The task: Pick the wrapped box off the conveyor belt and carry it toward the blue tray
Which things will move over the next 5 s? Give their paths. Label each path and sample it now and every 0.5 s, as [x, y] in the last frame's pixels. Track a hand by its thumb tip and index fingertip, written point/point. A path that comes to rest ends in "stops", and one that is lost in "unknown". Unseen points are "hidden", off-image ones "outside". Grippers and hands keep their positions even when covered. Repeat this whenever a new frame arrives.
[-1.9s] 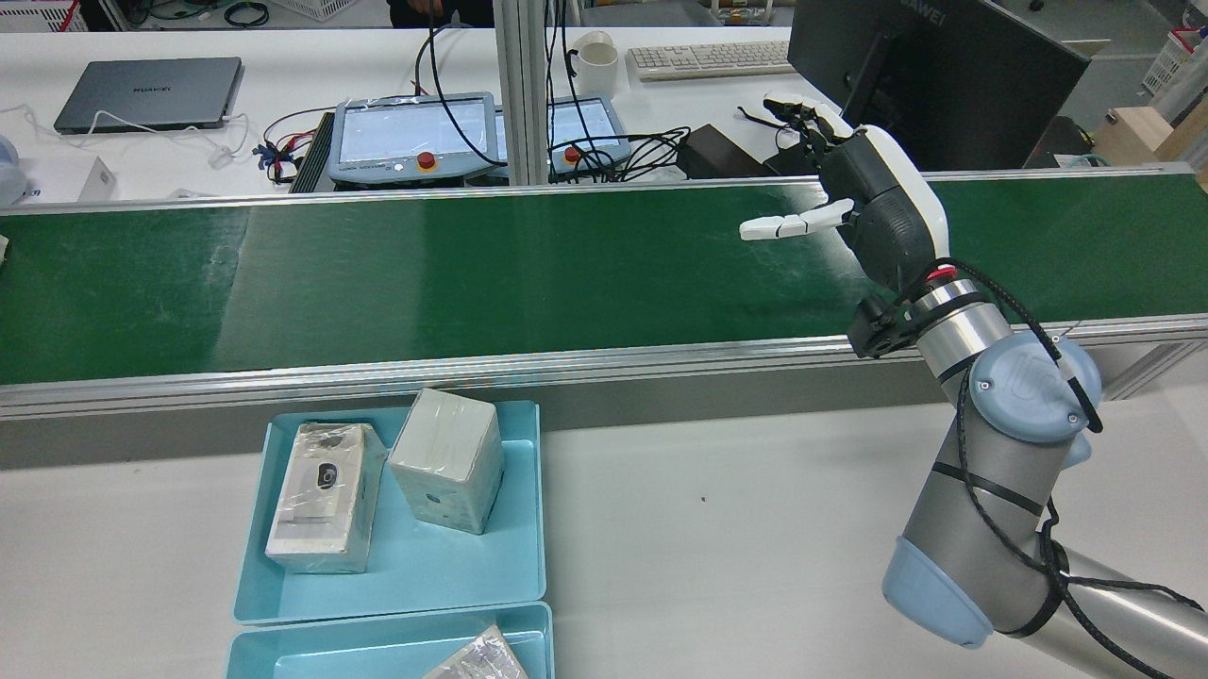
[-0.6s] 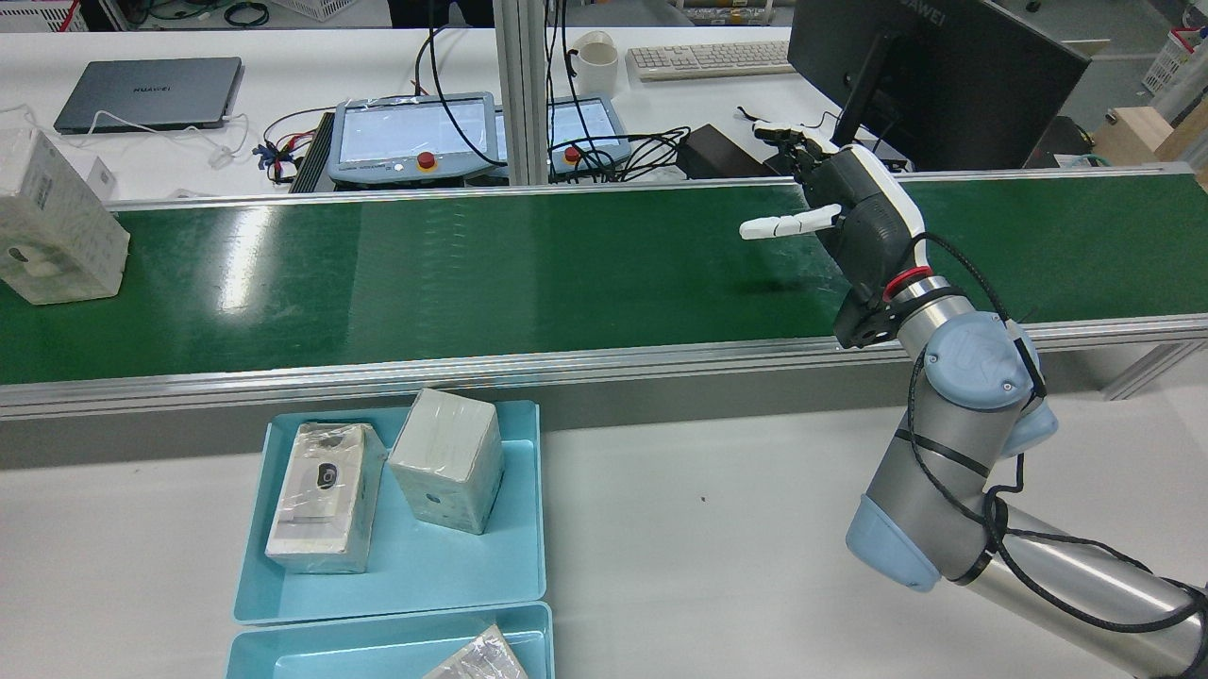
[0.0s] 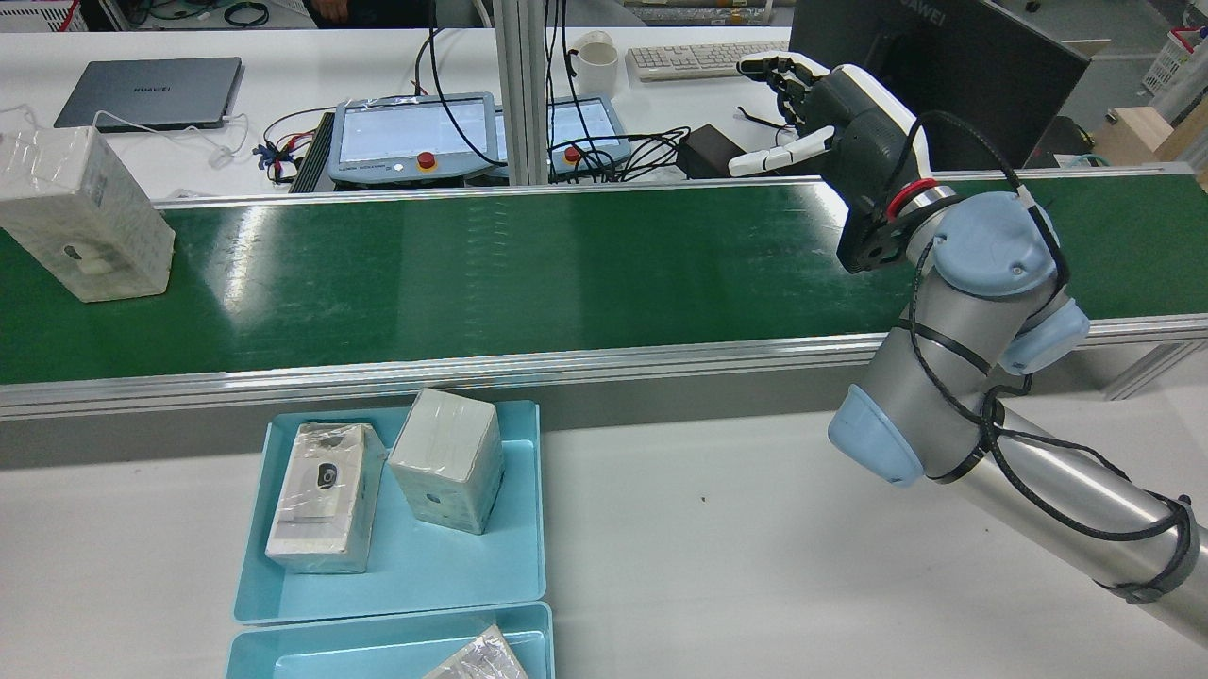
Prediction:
plastic-wrapped white box: [79, 213] [116, 211] [186, 207] [231, 206] [274, 205] [339, 202] [368, 200] [414, 198] [463, 197] [511, 196] [547, 194]
five-fingered robot hand: [730, 168]/[738, 66] [723, 164]/[732, 68] [719, 170]/[728, 83] [713, 181]/[725, 91] [706, 189]/[715, 96] [691, 198]/[699, 103] [683, 197]/[692, 91] [681, 203]/[691, 95] [681, 205]/[690, 99] [681, 207]/[689, 101] [680, 216]/[686, 113]
human hand on the left: [344, 9]/[334, 19] [292, 4]/[282, 12] [193, 21]/[183, 32] [191, 21]/[181, 32] [181, 19]/[172, 30] [155, 12]/[146, 24] [148, 5]/[138, 13] [94, 25]/[96, 42] [90, 40]/[86, 57] [96, 53]/[83, 68] [103, 41]/[90, 63]
human hand on the right: outside outside outside [268, 8]/[283, 15] [264, 13]/[275, 25] [261, 12]/[274, 25] [260, 13]/[279, 23] [257, 7]/[276, 18] [238, 20]/[262, 37] [216, 37]/[246, 59] [235, 43]/[248, 61]

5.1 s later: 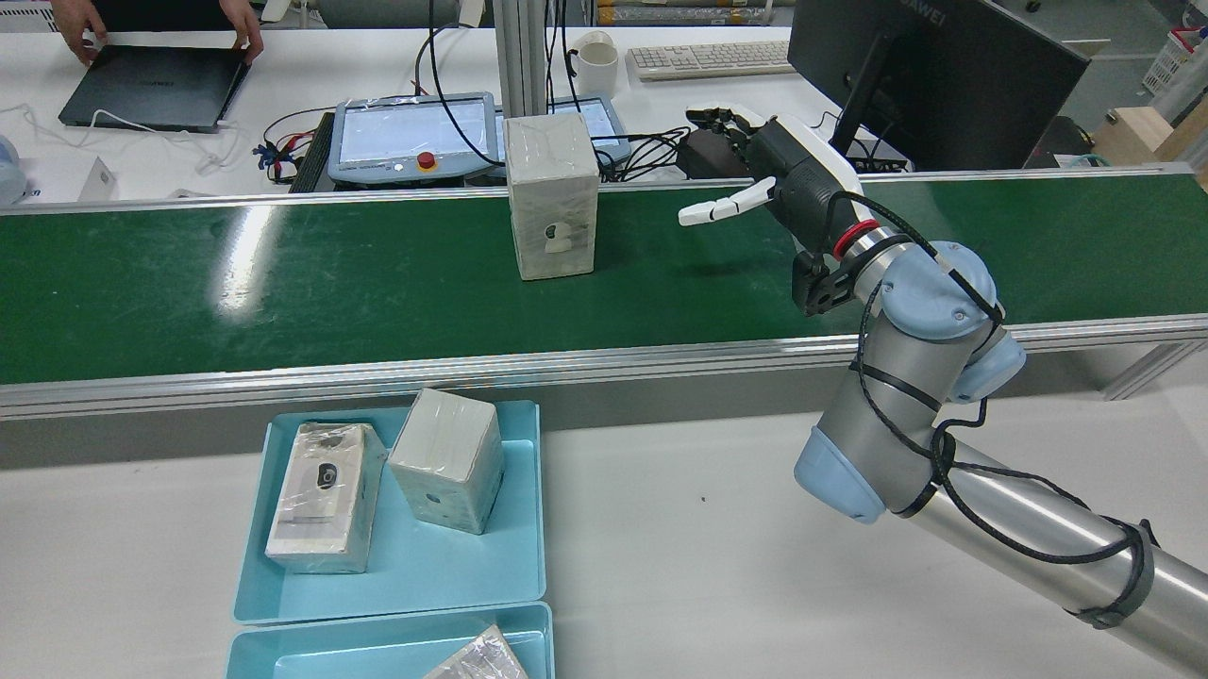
plastic-wrapped white box: [551, 194] [607, 193] [645, 191] [687, 187] [695, 187] [695, 179] [647, 190] [536, 273] [485, 317] [434, 360] [415, 384]
dark grey laptop: [155, 89] [155, 89] [153, 82] [133, 90] stops
five-fingered robot hand: [679, 217]/[685, 115] [679, 222]/[685, 121] [679, 223]/[685, 123] [678, 216]/[690, 127] [679, 217]/[694, 128] [686, 204]/[698, 107] [639, 210]/[651, 95] [533, 311]/[540, 168] [483, 367]/[488, 218] [434, 423]/[436, 268] [409, 446]/[405, 288]
human hand on the left: [104, 40]/[91, 62] [155, 62]/[137, 75] [158, 55]/[139, 70] [82, 42]/[63, 60] [72, 46]/[49, 62] [81, 48]/[55, 56] [84, 42]/[61, 53] [97, 39]/[83, 54] [115, 44]/[97, 59] [132, 48]/[111, 64] [153, 49]/[133, 65]
human hand on the right: [238, 43]/[249, 60] [239, 43]/[249, 60] [234, 48]/[243, 67] [287, 43]/[301, 60] [312, 45]/[329, 63] [328, 48]/[343, 69] [315, 39]/[324, 61] [270, 30]/[271, 45] [251, 45]/[252, 59] [231, 60]/[233, 74] [220, 63]/[220, 74]

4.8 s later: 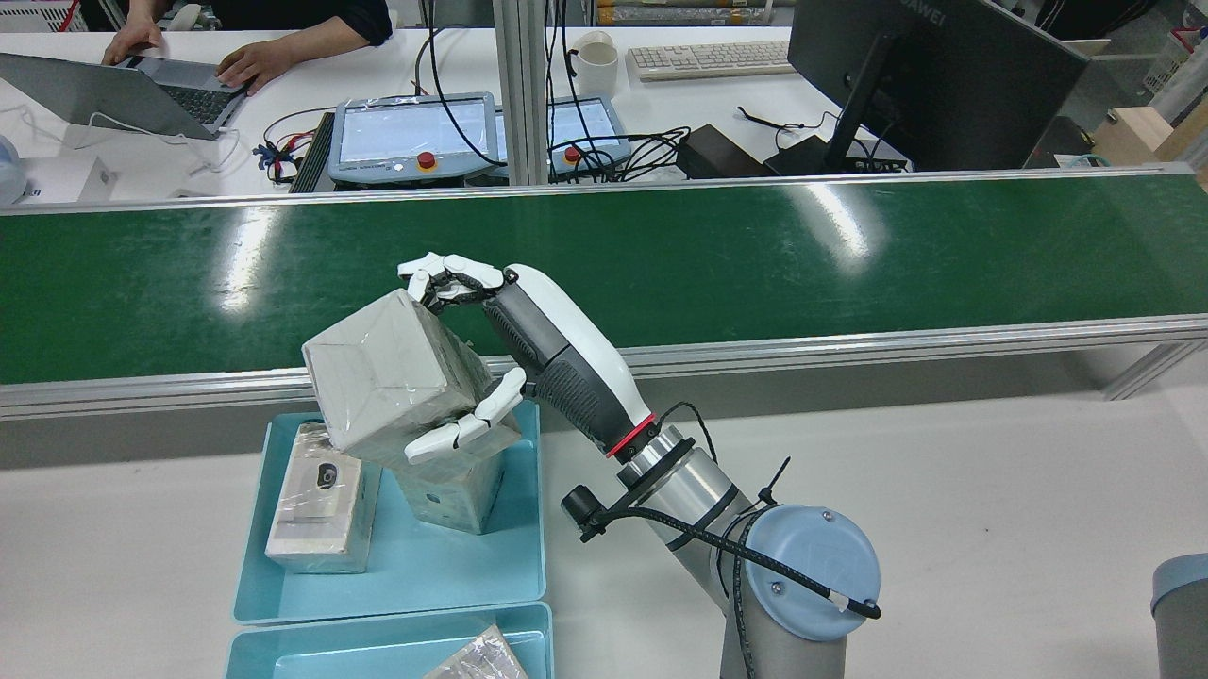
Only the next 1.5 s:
plastic-wrapped white box: [408, 383] [423, 386] [438, 388] [449, 390]
five-fingered robot hand: [408, 453]/[410, 294] [410, 438]/[401, 281] [413, 423]/[392, 268] [415, 411]/[385, 258]
human hand on the left: [142, 51]/[119, 66] [165, 47]/[148, 63] [189, 43]/[177, 61] [208, 40]/[200, 58]
human hand on the right: [221, 68]/[223, 81] [220, 58]/[217, 67] [219, 48]/[212, 53] [219, 40]/[208, 41]

